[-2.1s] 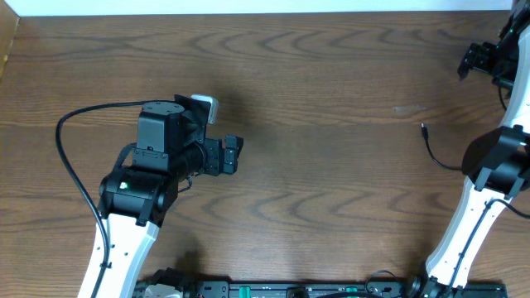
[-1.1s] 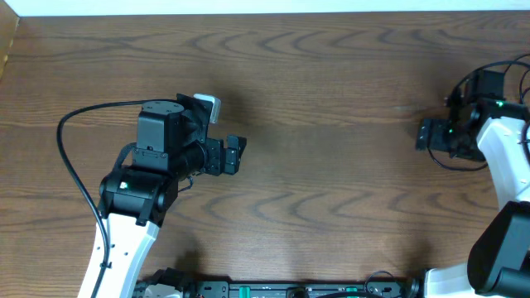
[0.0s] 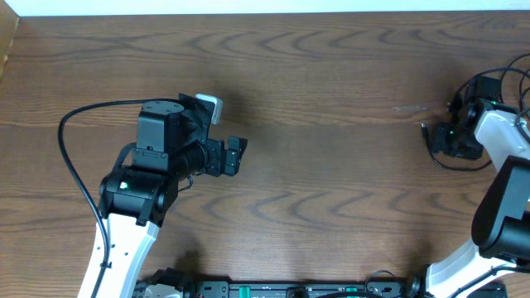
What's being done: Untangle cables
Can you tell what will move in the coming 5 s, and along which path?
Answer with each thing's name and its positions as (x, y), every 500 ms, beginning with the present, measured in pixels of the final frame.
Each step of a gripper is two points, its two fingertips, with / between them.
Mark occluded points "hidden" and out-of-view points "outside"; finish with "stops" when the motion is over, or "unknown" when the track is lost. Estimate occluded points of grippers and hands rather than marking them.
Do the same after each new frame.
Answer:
black USB cable: (495, 137) (495, 137) (496, 137) (510, 130) (523, 123) stops
robot's left gripper: (206, 131)/(245, 143) (206, 130)/(245, 142) (206, 130)/(245, 142) (206, 132)/(245, 144) (206, 133)/(245, 146) (205, 127)/(245, 140) (171, 123)/(215, 126) (155, 128)/(202, 127) (145, 155)/(193, 151) (151, 174)/(197, 170) (152, 175)/(197, 171)
robot's right gripper: (436, 146)/(458, 151) (432, 143)/(456, 148) (429, 149)/(448, 151) (472, 155)/(485, 159) (510, 169)/(528, 179) (497, 117)/(527, 131) (437, 104)/(474, 110) (407, 117)/(451, 122) (417, 145)/(466, 153) (416, 157)/(465, 167) (413, 171)/(461, 180)

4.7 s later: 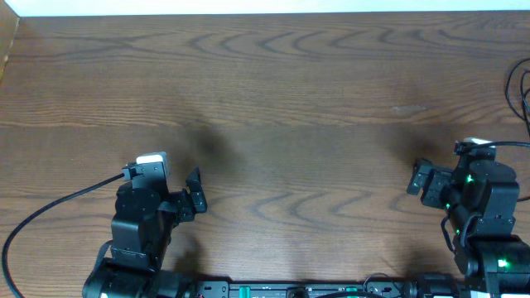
robot's left gripper: (152, 174)/(197, 170) (152, 181)/(198, 177) (131, 191)/(178, 183) (134, 184)/(177, 173) (128, 178)/(170, 165) (131, 176)/(171, 163) (131, 176)/(172, 164) (130, 176)/(173, 165) (141, 172)/(183, 165) stops
robot's right gripper: (415, 160)/(464, 170) (412, 177)/(460, 186) stops

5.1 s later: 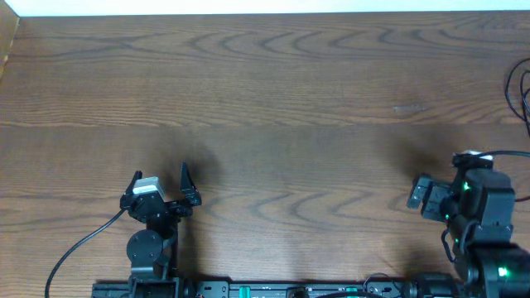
robot's right gripper: (416, 175)/(464, 185) (415, 173)/(461, 183) (418, 168)/(464, 177) (410, 162)/(454, 168) (406, 163)/(452, 167) stops

